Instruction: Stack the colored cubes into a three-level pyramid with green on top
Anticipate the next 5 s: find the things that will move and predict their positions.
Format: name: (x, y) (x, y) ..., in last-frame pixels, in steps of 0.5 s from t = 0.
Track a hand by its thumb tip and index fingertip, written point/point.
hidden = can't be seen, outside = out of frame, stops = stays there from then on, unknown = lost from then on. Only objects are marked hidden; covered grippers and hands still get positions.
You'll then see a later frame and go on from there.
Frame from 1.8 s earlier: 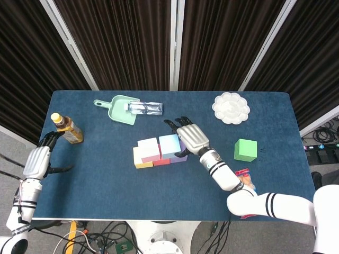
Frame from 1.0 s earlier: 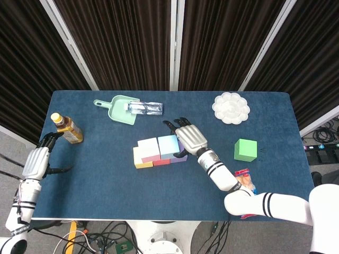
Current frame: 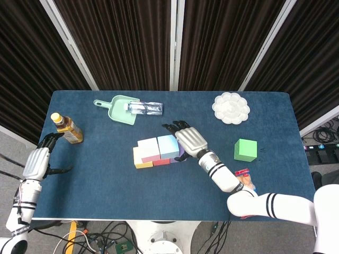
right robot hand: (174, 159)/(162, 125) (163, 160)/(149, 127) (154, 160)/(140, 126) (151, 160)/(138, 126) (148, 160)/(135, 126) (147, 158)/(135, 124) (148, 158)/(136, 124) (149, 158)/(137, 124) (150, 158)/(138, 125) (150, 159)/(138, 125) (151, 162)/(137, 128)

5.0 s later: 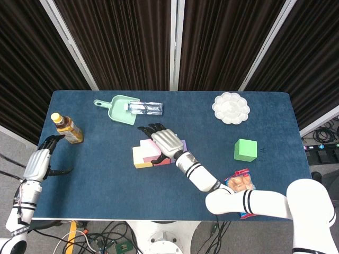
left robot hand: (74, 168)/(65, 135) (80, 168)/(74, 135) stops
right robot hand: (151, 162)/(137, 128) (165, 150)/(155, 113) (174, 156)/(163, 120) (172, 156)/(160, 122) (172, 154)/(161, 121) (173, 155)/(161, 122) (171, 155)/(159, 122) (171, 155)/(159, 122) (170, 155)/(159, 122) (170, 155)/(158, 122) (172, 157)/(159, 124)

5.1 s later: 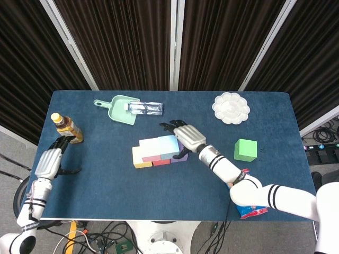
left robot hand: (82, 168)/(76, 136) (89, 166)/(84, 135) (92, 163)/(86, 131) (85, 161)/(77, 129) (82, 160)/(74, 129) (82, 161)/(74, 129) (82, 161)/(74, 129) (83, 161)/(74, 129) (84, 161)/(76, 130) (86, 164)/(79, 132) (88, 165)/(81, 133)
right robot hand: (173, 157)/(159, 124) (186, 151)/(177, 117) (199, 145)/(194, 111) (195, 145)/(190, 114) (186, 144)/(182, 114) (185, 145)/(179, 116) (184, 146)/(178, 116) (187, 144)/(181, 113) (194, 139)/(189, 106) (221, 143)/(218, 105) (244, 160)/(240, 126)

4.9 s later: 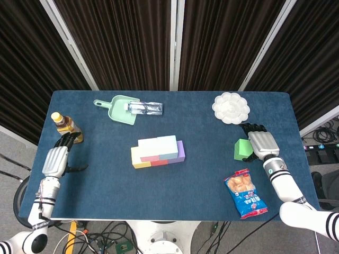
green cube: (245, 150) (245, 150) (246, 150) (237, 141) (207, 131) (174, 135) (164, 138) (159, 138) (156, 142) stops
left robot hand: (88, 165)/(81, 133) (88, 166)/(82, 133) (89, 167)/(82, 134) (86, 170)/(80, 137) (84, 174)/(80, 141) (87, 178)/(85, 144) (89, 180)/(88, 147) (90, 182)/(90, 149) stops
right robot hand: (243, 159)/(239, 125) (248, 165)/(243, 132) (245, 160)/(242, 128) (236, 150)/(232, 116) (208, 142)/(197, 105) (177, 145)/(160, 109) (165, 147)/(149, 112) (159, 147)/(145, 113) (156, 150)/(140, 117) stops

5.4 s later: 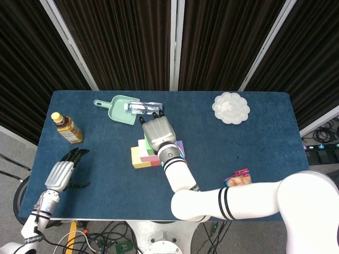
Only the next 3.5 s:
left robot hand: (90, 183)/(89, 151) (89, 183)/(88, 151) (89, 184)/(88, 152) (89, 184)/(87, 152) (89, 183)/(88, 151) (88, 181)/(87, 148) (81, 177)/(79, 143) (77, 176)/(76, 143)
right robot hand: (155, 151)/(140, 117) (155, 152)/(140, 117) (155, 153)/(141, 118) (155, 153)/(141, 119) (155, 156)/(140, 120) (157, 157)/(142, 119) (183, 144)/(167, 102) (252, 160)/(250, 120)

